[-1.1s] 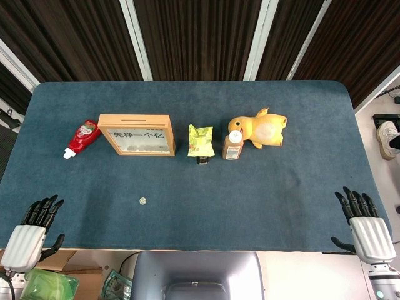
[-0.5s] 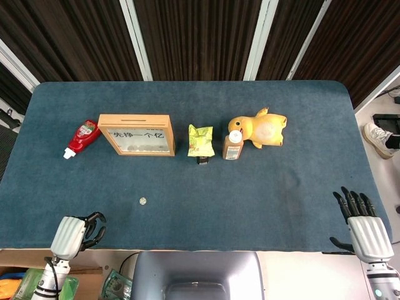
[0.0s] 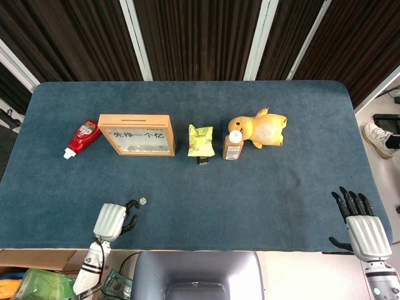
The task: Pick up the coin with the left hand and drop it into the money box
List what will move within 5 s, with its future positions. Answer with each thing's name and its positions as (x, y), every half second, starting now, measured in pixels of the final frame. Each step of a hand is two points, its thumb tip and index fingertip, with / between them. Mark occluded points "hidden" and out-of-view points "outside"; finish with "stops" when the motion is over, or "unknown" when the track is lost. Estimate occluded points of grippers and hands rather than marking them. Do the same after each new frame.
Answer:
left robot hand: (136, 216)/(138, 208) (146, 208)/(147, 200) (144, 205)/(145, 198) (142, 205)/(144, 199) (142, 204)/(144, 199) (140, 202)/(141, 198) (140, 201)/(141, 197) (134, 180)/(135, 176) (142, 136)/(142, 133) (147, 120)/(147, 117) (145, 119)/(145, 116)
right robot hand: (329, 238)/(333, 193) (331, 238)/(334, 192) (331, 237)/(335, 191) (331, 238)/(335, 192) (331, 238)/(335, 192) (331, 238)/(334, 192) (330, 238)/(333, 192) (331, 238)/(335, 191) (334, 234)/(340, 188) (338, 231)/(346, 186) (339, 231)/(347, 185)

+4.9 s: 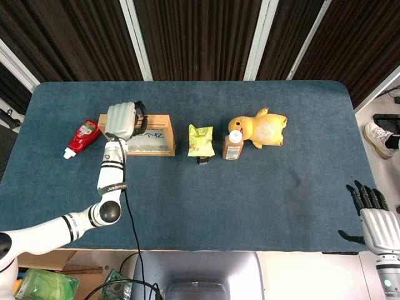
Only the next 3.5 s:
left robot hand: (146, 119)/(146, 116) (144, 119)/(144, 116) (140, 119)/(139, 116) (139, 121)/(139, 118) (139, 121)/(139, 118) (140, 121)/(141, 118) (138, 122)/(143, 114) (138, 133)/(143, 105)

